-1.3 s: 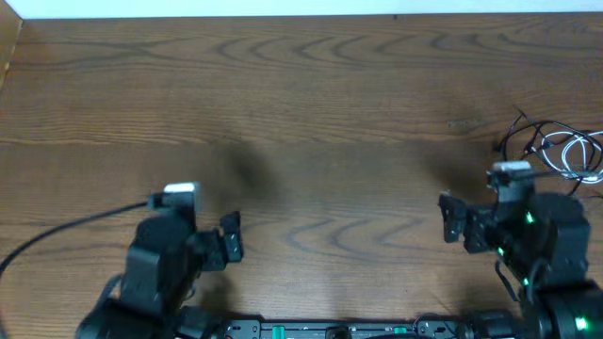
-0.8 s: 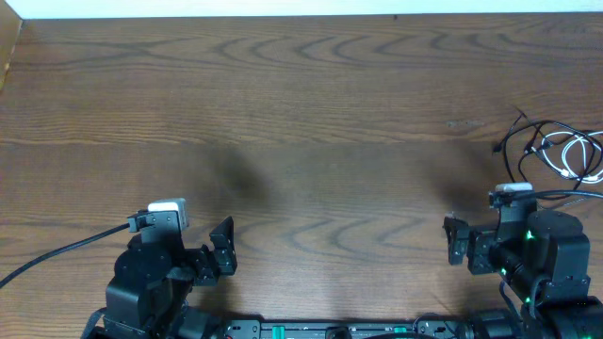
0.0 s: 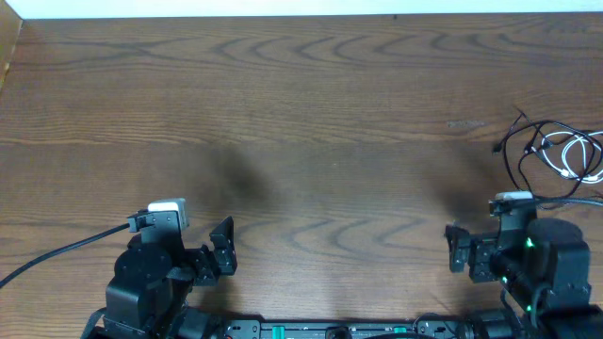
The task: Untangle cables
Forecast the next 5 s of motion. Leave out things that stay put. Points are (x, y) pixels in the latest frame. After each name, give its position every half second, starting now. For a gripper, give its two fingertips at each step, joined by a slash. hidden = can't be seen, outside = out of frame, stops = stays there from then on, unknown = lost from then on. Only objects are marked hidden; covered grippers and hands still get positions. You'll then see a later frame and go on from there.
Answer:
robot's right gripper: (448, 228)/(503, 224) (454, 212)/(513, 202) (446, 193)/(505, 179) (450, 184)/(508, 174) (444, 193)/(497, 186) (444, 193)/(498, 186) (449, 191)/(503, 187) (454, 190)/(508, 188) stops

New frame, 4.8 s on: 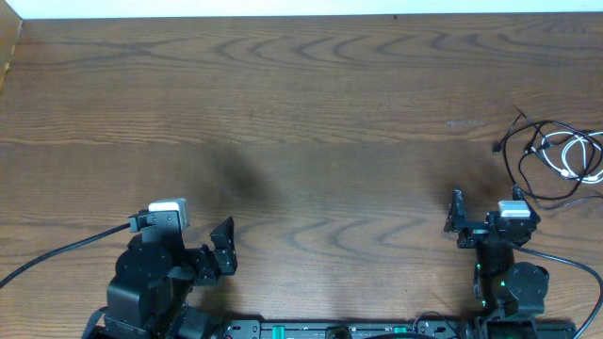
robot's left gripper: (176, 223)/(229, 221) (166, 227)/(217, 218) (173, 203)/(219, 197) (196, 189)/(244, 197) (207, 187)/(254, 204) (199, 187)/(248, 200) stops

